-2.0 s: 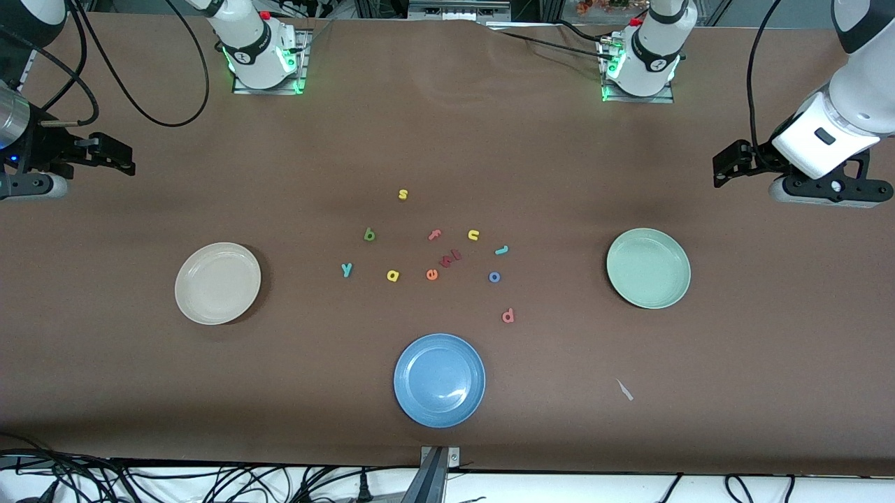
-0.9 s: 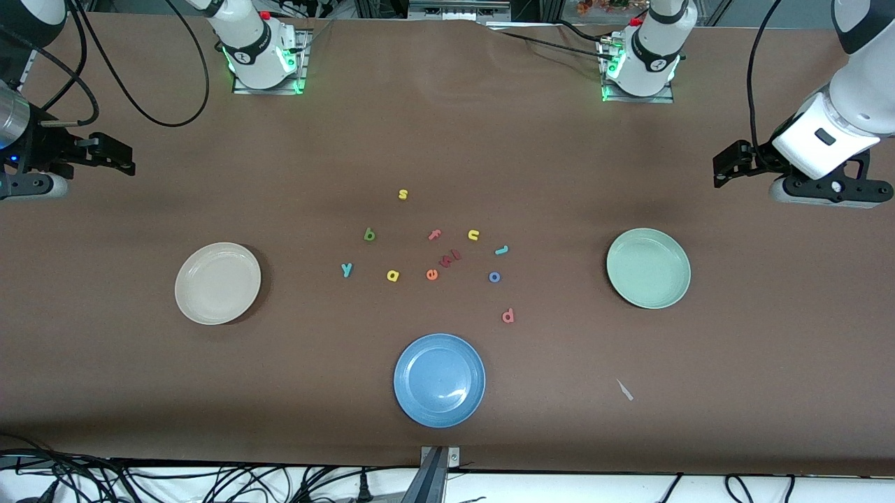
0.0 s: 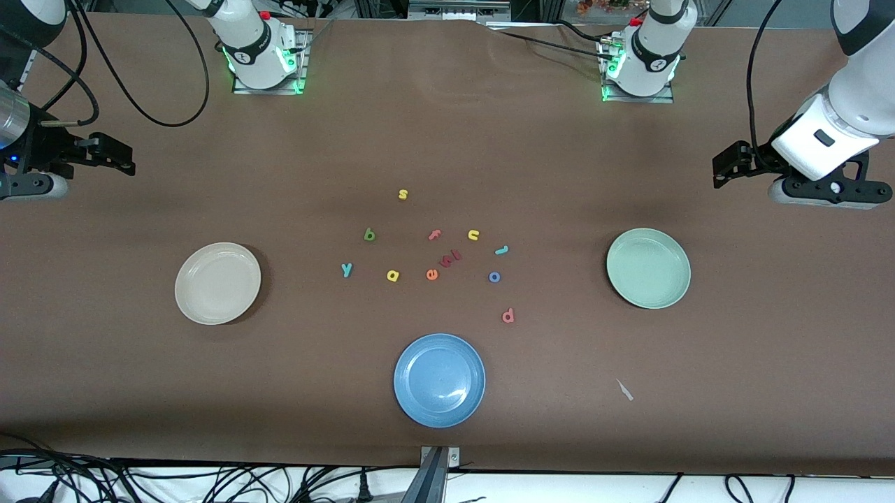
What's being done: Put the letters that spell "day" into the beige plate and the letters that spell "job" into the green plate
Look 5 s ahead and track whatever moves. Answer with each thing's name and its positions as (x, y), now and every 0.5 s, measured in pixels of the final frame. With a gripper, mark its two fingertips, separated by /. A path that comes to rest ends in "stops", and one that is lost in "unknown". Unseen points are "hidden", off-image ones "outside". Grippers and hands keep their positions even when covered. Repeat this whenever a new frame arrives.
robot's left gripper: (716, 182)/(771, 187) (715, 183)/(771, 187) (712, 186)/(767, 190) (683, 195)/(736, 202) (613, 208)/(659, 222) (561, 224)/(600, 241) (522, 222)/(558, 242) (541, 235)/(581, 254) (511, 225)/(547, 246) (483, 230)/(509, 257) (489, 233)/(507, 258)
robot's right gripper: (75, 174)/(132, 171) (75, 174)/(132, 171) (81, 175)/(138, 172) (180, 211)/(228, 200) (273, 261)/(313, 255) (326, 279)/(362, 278) (330, 272)/(364, 275) (334, 266)/(365, 269) (331, 269)/(359, 271) (335, 270)/(353, 272) (340, 271)/(349, 272)

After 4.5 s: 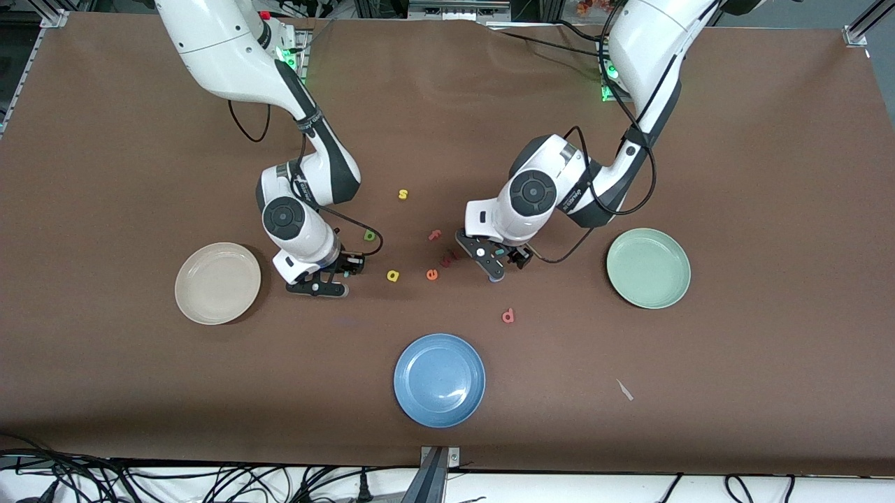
robot's left gripper: (484, 230)/(510, 257) (489, 233)/(506, 258) (492, 239)/(505, 259) (500, 252)/(502, 257) (501, 253)/(503, 256) (524, 257)/(526, 260) (539, 260)/(541, 262) (601, 278)/(603, 280) (617, 280)/(619, 282) (623, 276)/(625, 279) (628, 270)/(631, 273)
robot's right gripper: (336, 271)/(353, 272) (340, 271)/(349, 272) (340, 272)/(349, 273) (331, 275)/(341, 275) (298, 279)/(308, 279) (262, 277)/(272, 277) (222, 280)/(232, 279) (212, 281)/(223, 280) (206, 282)/(242, 277) (239, 268)/(278, 268) (289, 250)/(327, 255)

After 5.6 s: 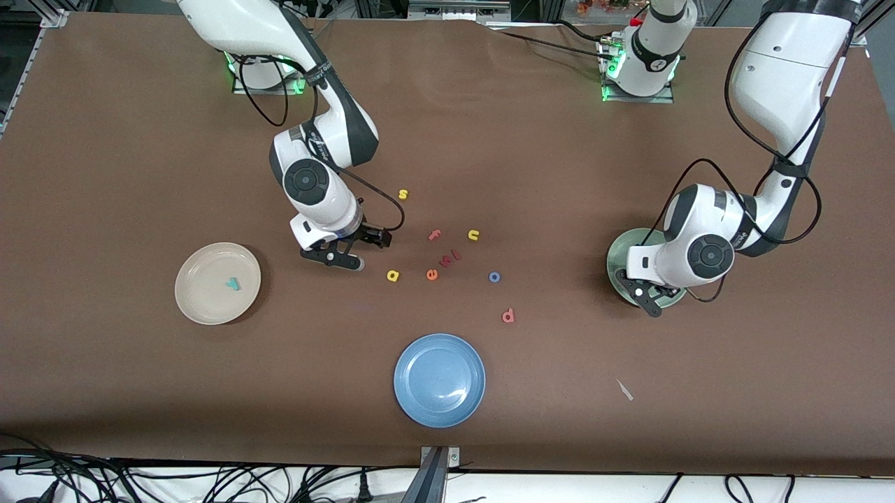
robot's left gripper: (636, 268)/(645, 278) (626, 254)/(652, 283) (568, 247)/(600, 271) (512, 252)/(548, 266) (476, 262)/(511, 272) (479, 271)/(503, 279) (485, 275)/(502, 280) (489, 275)/(501, 279) (493, 273)/(502, 276) (532, 263)/(542, 265) (590, 262)/(600, 265)
robot's right gripper: (344, 237)/(379, 245) (343, 236)/(377, 245) (352, 229)/(385, 236) (353, 230)/(383, 237) (356, 232)/(380, 237) (355, 234)/(377, 239) (360, 236)/(376, 240) (363, 237)/(373, 240) (345, 243)/(355, 244) (256, 267)/(268, 264) (218, 277)/(230, 271)

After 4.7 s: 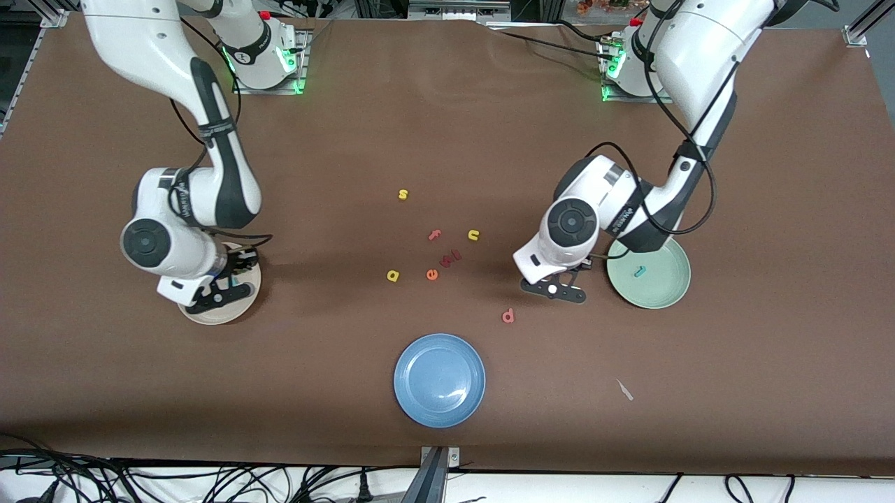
robot's left gripper: (551, 261)/(562, 263) (618, 261)/(627, 265) (627, 255)/(636, 260) (623, 252)/(641, 262) (621, 250)/(653, 272) (587, 254)/(623, 272) (523, 261)/(563, 268) (497, 287)/(536, 290) (494, 305)/(532, 308) (494, 318)/(531, 320) (493, 316)/(522, 318)
robot's right gripper: (234, 271)/(245, 268) (221, 280)/(240, 270) (257, 276)/(293, 265) (310, 268)/(347, 263) (350, 264)/(385, 271) (365, 267)/(400, 275) (374, 268)/(409, 276) (378, 270)/(406, 276) (382, 272)/(402, 277) stops

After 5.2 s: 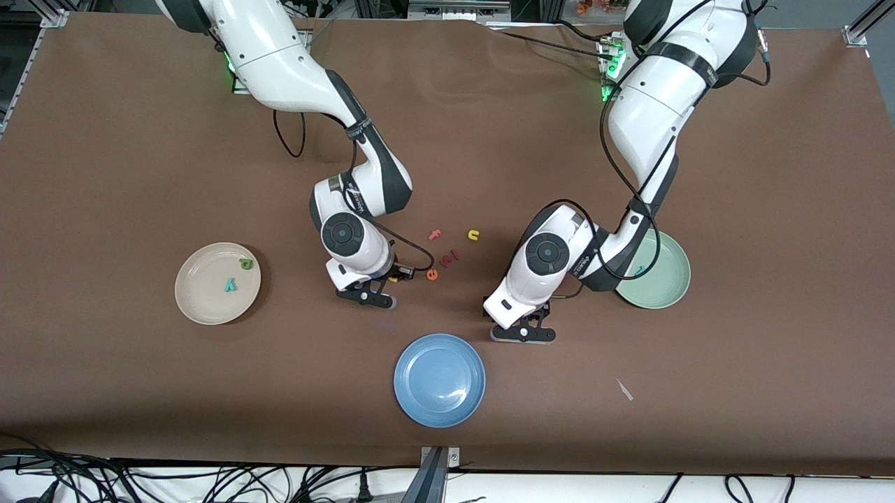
yellow letter a: (393, 275) (393, 275) hidden hidden hidden hidden hidden hidden hidden (199, 272) (199, 272)
robot's left gripper: (494, 316)/(521, 318) (503, 318)/(517, 319) (504, 319)/(514, 320) (519, 312)/(530, 313) (560, 303)/(571, 306) (612, 293)/(622, 298) (649, 270)/(658, 277) (660, 264)/(669, 270) (658, 262)/(676, 275) (672, 253)/(709, 276) (687, 219)/(735, 237)
robot's right gripper: (388, 274)/(399, 276) (388, 274)/(399, 277) (361, 279)/(372, 281) (288, 276)/(300, 276) (214, 272)/(226, 270) (196, 278)/(224, 275) (215, 265)/(255, 256) (228, 243)/(272, 236) (208, 246)/(258, 235) (153, 226)/(208, 218) (89, 186)/(146, 183)

